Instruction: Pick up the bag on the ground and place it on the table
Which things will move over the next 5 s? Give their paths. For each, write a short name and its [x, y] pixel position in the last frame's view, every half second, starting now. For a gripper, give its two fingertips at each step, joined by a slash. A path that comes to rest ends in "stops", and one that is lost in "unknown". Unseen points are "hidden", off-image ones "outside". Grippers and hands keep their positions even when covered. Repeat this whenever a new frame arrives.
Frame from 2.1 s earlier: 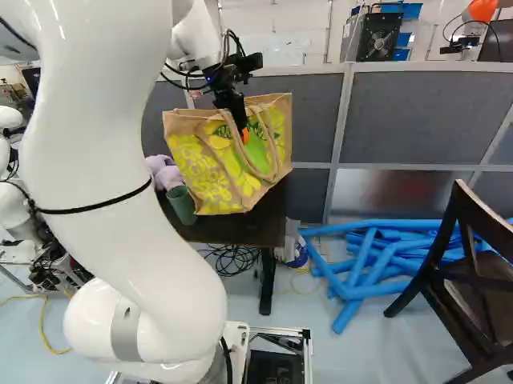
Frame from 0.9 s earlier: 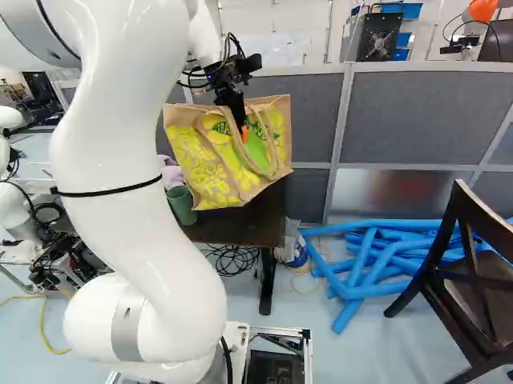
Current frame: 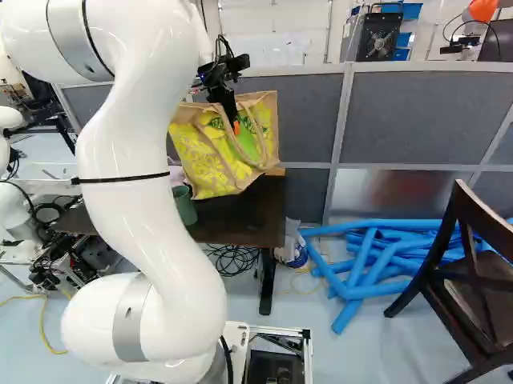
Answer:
yellow patterned tote bag: [224, 144] [225, 144] [228, 145] [230, 149] [232, 154] [229, 162] [227, 168] [228, 174] [232, 181] stops
black gripper with orange fingertips: [234, 134]/[237, 134] [233, 131]/[236, 132] [232, 131]/[235, 131] [232, 135]/[236, 136] [233, 141]/[236, 142] [230, 149]/[233, 149] [228, 155]/[232, 155] [224, 158]/[236, 157] [215, 160]/[244, 156] [213, 155]/[244, 151] [210, 150]/[243, 145]

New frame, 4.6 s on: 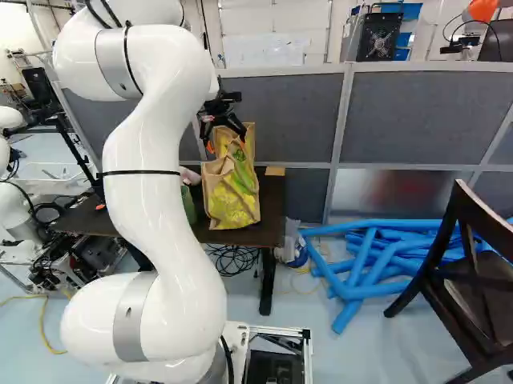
yellow patterned tote bag: [232, 181] [232, 181] [232, 181] [232, 181] [234, 175] [239, 165] [243, 156] [246, 152] stops
black gripper with orange fingertips: [212, 154]/[244, 150] [209, 149]/[243, 144] [206, 144]/[241, 137] stops

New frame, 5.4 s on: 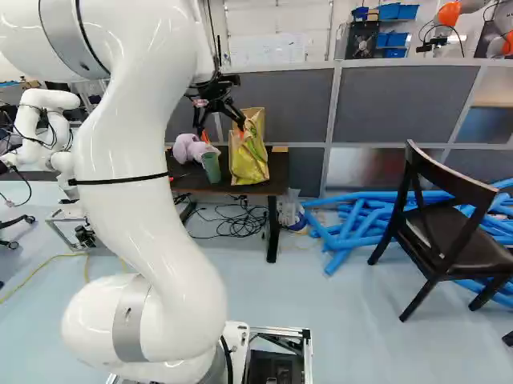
black gripper with orange fingertips: [207, 144]/[242, 138] [208, 147]/[244, 143] [211, 153]/[246, 150] [213, 158]/[248, 157] [215, 165]/[251, 164] [217, 169]/[253, 170] [217, 172]/[255, 173] [216, 175]/[257, 177] [216, 178]/[259, 180] stops

